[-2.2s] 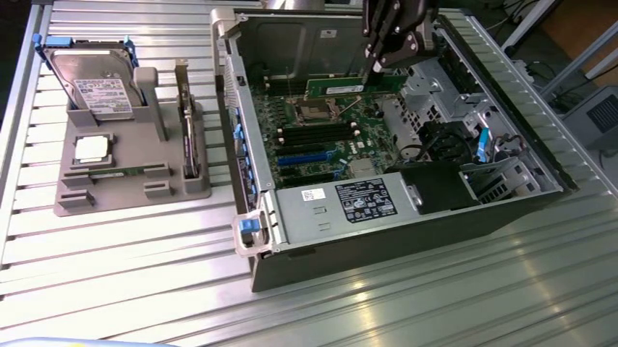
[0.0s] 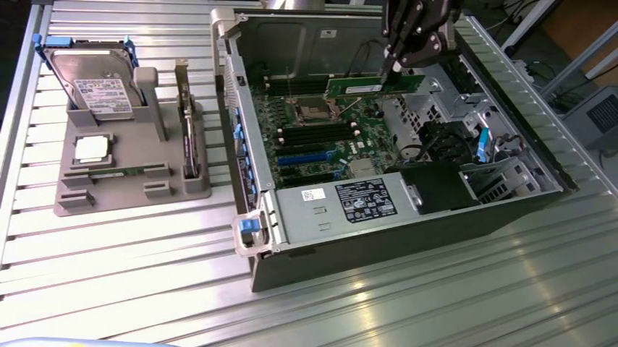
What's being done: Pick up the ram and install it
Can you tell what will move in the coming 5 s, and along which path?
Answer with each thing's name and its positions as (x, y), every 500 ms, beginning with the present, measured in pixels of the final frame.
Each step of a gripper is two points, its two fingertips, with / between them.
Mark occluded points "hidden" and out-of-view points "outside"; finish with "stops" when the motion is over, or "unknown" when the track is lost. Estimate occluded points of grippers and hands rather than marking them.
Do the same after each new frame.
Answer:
green RAM stick: (375, 86) (379, 86) (384, 86) (389, 86) (394, 86) (400, 85) (406, 85) (411, 85) (417, 84) (422, 83) (421, 77)
black robot gripper: (385, 85)/(381, 81) (390, 85)/(387, 81) (396, 85)/(392, 81) (401, 85)/(397, 81) (406, 85)/(402, 81) (412, 84)/(408, 81) (417, 84)/(413, 80) (423, 84)/(419, 80) (428, 83)/(424, 79) (432, 81)/(428, 77) (432, 76)/(427, 72)

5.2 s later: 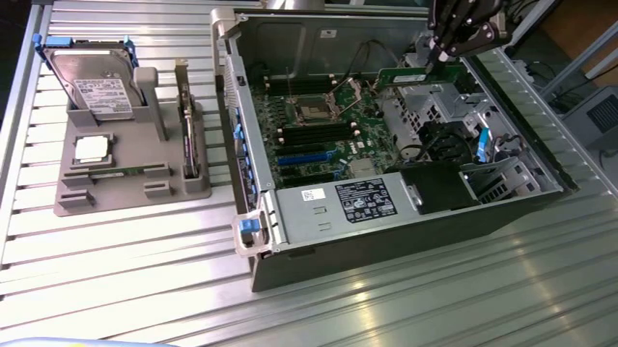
green RAM stick: (421, 75) (414, 67) (410, 60) (410, 57) stops
black robot gripper: (432, 74)/(427, 70) (427, 66)/(422, 63) (423, 59)/(419, 55) (422, 56)/(418, 52) stops

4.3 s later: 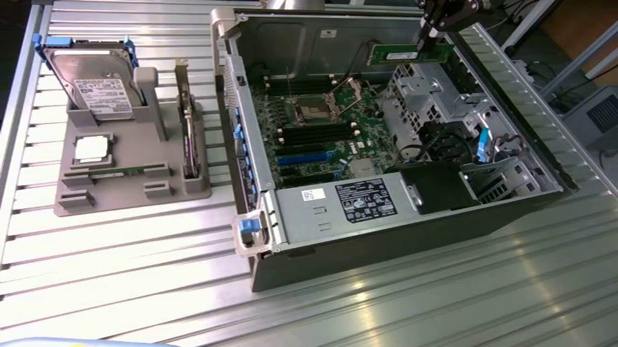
green RAM stick: (410, 54) (410, 54) (409, 54) (407, 54) (406, 55) (405, 55) (403, 55) (401, 56) stops
black robot gripper: (423, 53)/(419, 49) (422, 53)/(418, 49) (421, 53)/(417, 49) (420, 53)/(416, 49) (419, 54)/(415, 50) (417, 54)/(414, 50) (415, 54)/(411, 51) (413, 55)/(409, 51) (411, 56)/(408, 52) stops

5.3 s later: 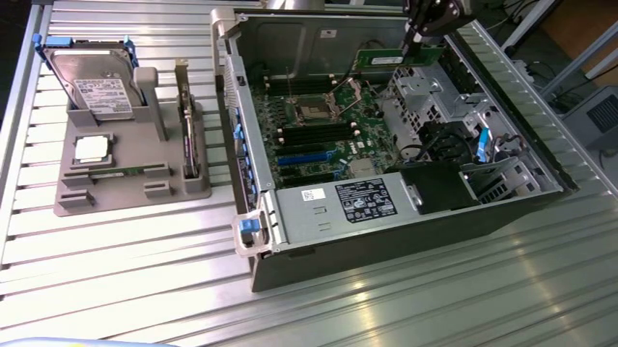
green RAM stick: (398, 59) (397, 59) (396, 60) (395, 61) (394, 62) (393, 63) (393, 64) (392, 65) stops
black robot gripper: (408, 58)/(404, 54) (406, 59)/(403, 55) (405, 60)/(402, 56) (404, 61)/(401, 57) (404, 62)/(400, 58) (403, 63)/(399, 59) (402, 64)/(398, 60) (401, 65)/(398, 61) stops

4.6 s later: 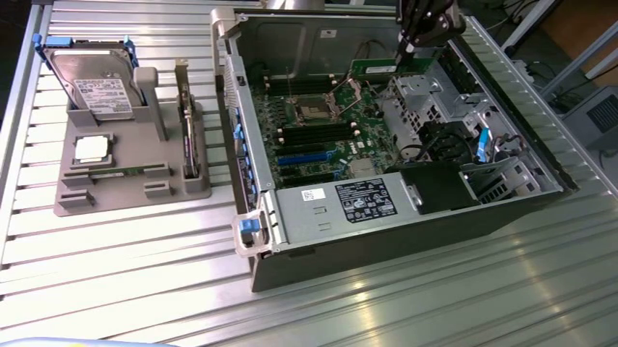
green RAM stick: (390, 67) (389, 68) (389, 69) (388, 70) (388, 71) (387, 73) (386, 74) (386, 76) stops
black robot gripper: (400, 67)/(396, 64) (399, 68)/(395, 65) (399, 69)/(395, 66) (398, 70)/(394, 67) (398, 71)/(394, 67) (397, 73)/(393, 69) (396, 74)/(392, 70) (395, 75)/(391, 71) stops

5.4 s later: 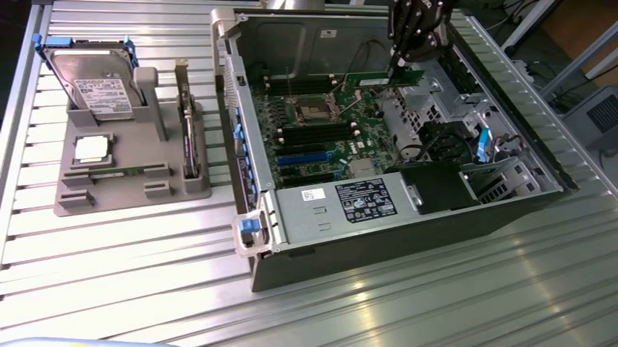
green RAM stick: (382, 80) (382, 81) (381, 82) (381, 83) (380, 84) (380, 86) (379, 87) (378, 88) stops
black robot gripper: (392, 80)/(388, 76) (391, 81)/(388, 77) (391, 82)/(387, 79) (390, 83)/(386, 80) (390, 84)/(386, 81) (389, 86)/(385, 82) (389, 87)/(385, 83) (388, 88)/(384, 84) stops

